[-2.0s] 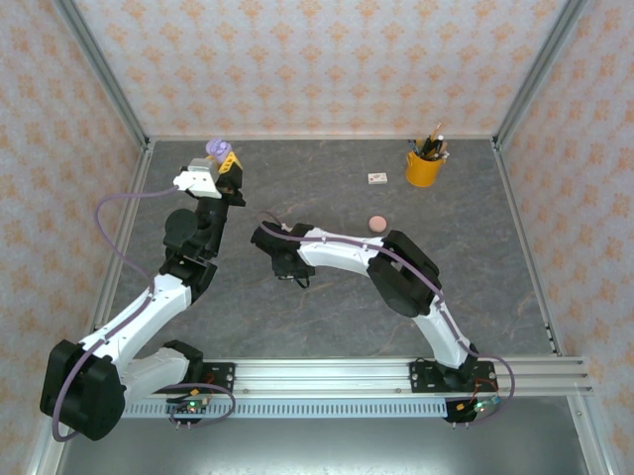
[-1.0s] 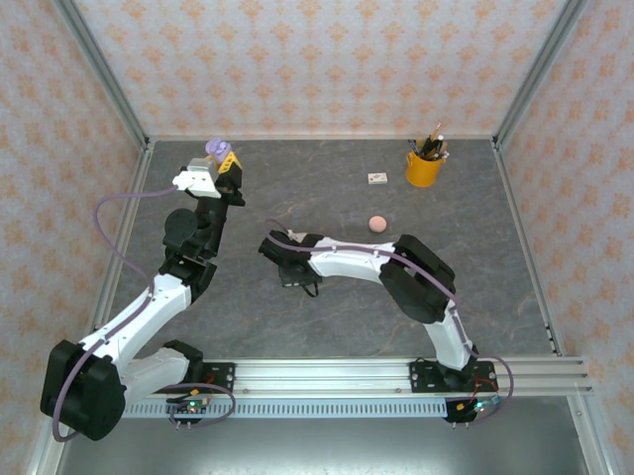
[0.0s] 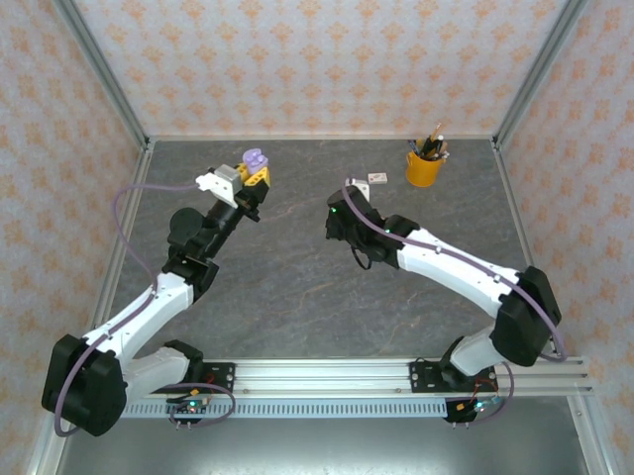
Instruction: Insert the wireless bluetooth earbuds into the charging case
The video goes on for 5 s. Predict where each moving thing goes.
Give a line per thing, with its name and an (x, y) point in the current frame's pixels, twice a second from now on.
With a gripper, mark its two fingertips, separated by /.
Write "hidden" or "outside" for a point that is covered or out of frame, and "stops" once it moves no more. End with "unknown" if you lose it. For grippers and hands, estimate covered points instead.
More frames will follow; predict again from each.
purple charging case: (255, 160) (292, 181) (312, 178) (313, 177) stops
robot's left gripper: (258, 165)/(264, 168) (293, 185)/(298, 190) (313, 182)/(317, 188) (316, 179)/(320, 185) stops
robot's right gripper: (335, 217)/(339, 218) (342, 174)/(347, 175) (333, 160)/(337, 159) (326, 162)/(330, 161) (319, 165)/(323, 164) (316, 165)/(320, 164) (317, 167)/(320, 166) (318, 169)/(322, 168) (311, 173)/(318, 170) (306, 175)/(325, 168) (332, 122)/(352, 125)

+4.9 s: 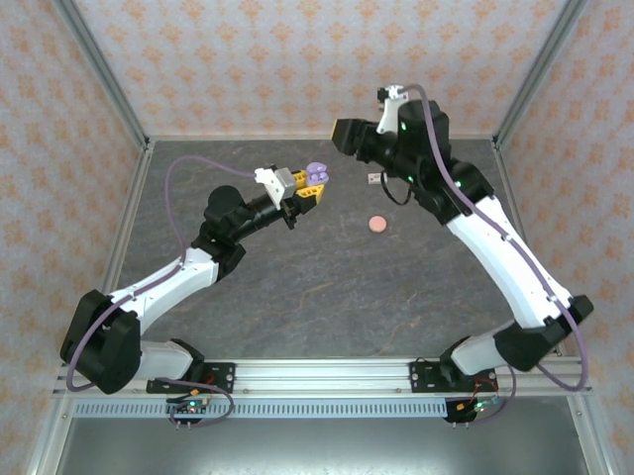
purple charging case: (316, 175) (322, 183) (326, 178) (336, 186) (346, 214) (347, 224) stops
robot's left gripper: (318, 178)/(322, 184) (319, 180)/(323, 186) (326, 183)/(330, 189) (337, 186)/(342, 186) (348, 218)/(353, 216) (343, 228)/(351, 225) (317, 223)/(342, 217) (241, 183)/(279, 178) (158, 202)/(200, 194) (185, 231)/(221, 228) (195, 224)/(229, 223)
robot's right gripper: (337, 126)/(357, 128) (316, 154)/(329, 156) (347, 173)/(365, 176) (374, 204)/(393, 211) (382, 205)/(400, 213) (384, 204)/(403, 212) (388, 198)/(410, 208) (408, 195)/(445, 212) (462, 209)/(496, 230) (454, 226)/(486, 244) (437, 218)/(470, 230)

